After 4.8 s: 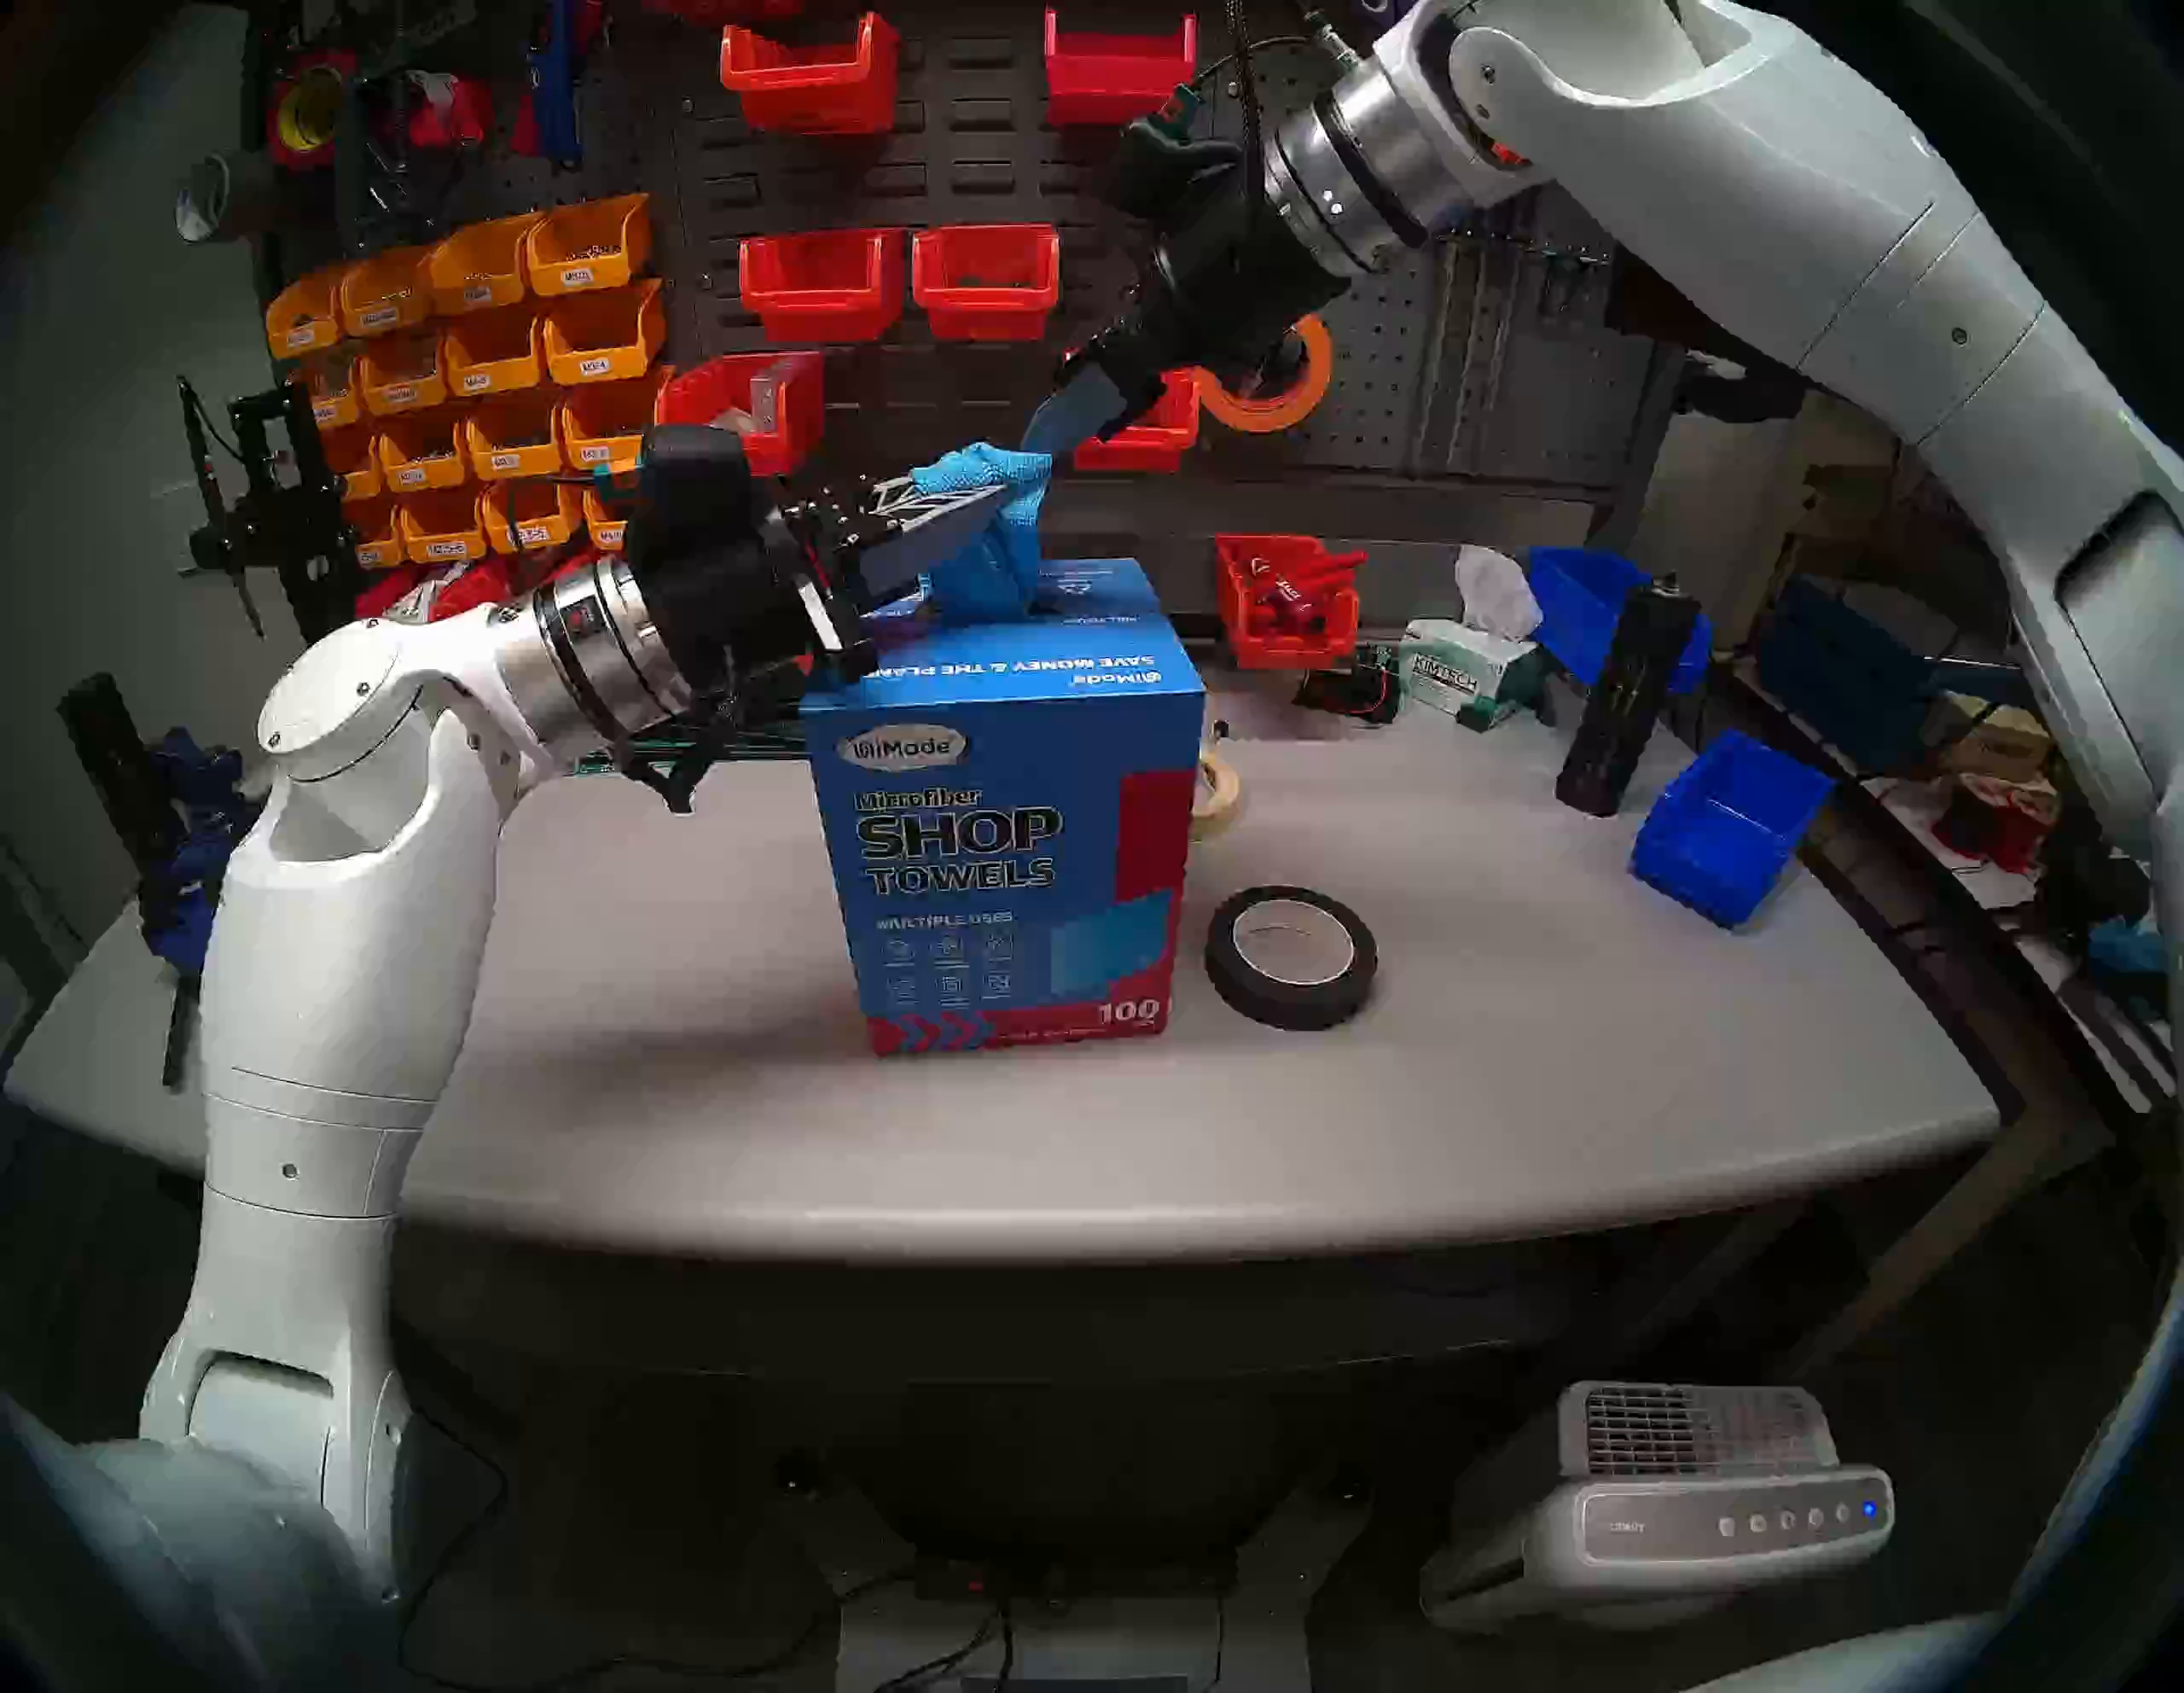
blue shop towel: (979, 526) (970, 509) (968, 498) (971, 493) (975, 494) (978, 497) (981, 500) (988, 497) (1001, 473) (1025, 402) (1039, 358)
robot's left gripper: (927, 512)/(929, 515) (912, 474)/(915, 476) (913, 457)/(916, 459) (915, 447)/(917, 450) (919, 448)/(921, 451) (923, 452)/(925, 455) (930, 455)/(932, 457) (936, 462)/(938, 465) (944, 470)/(947, 473) (972, 480)/(974, 482) (980, 480)/(982, 483)
robot's right gripper: (1141, 357)/(1090, 408) (1193, 350)/(1146, 410) (1177, 392)/(1127, 455) (1154, 418)/(1102, 477) (1127, 417)/(1074, 474) (1098, 432)/(1046, 490) (1062, 464)/(1060, 466) (1073, 403)/(1072, 405) (1077, 312)/(1075, 313) (1104, 171)/(1103, 172) (1150, 38)/(1149, 39)

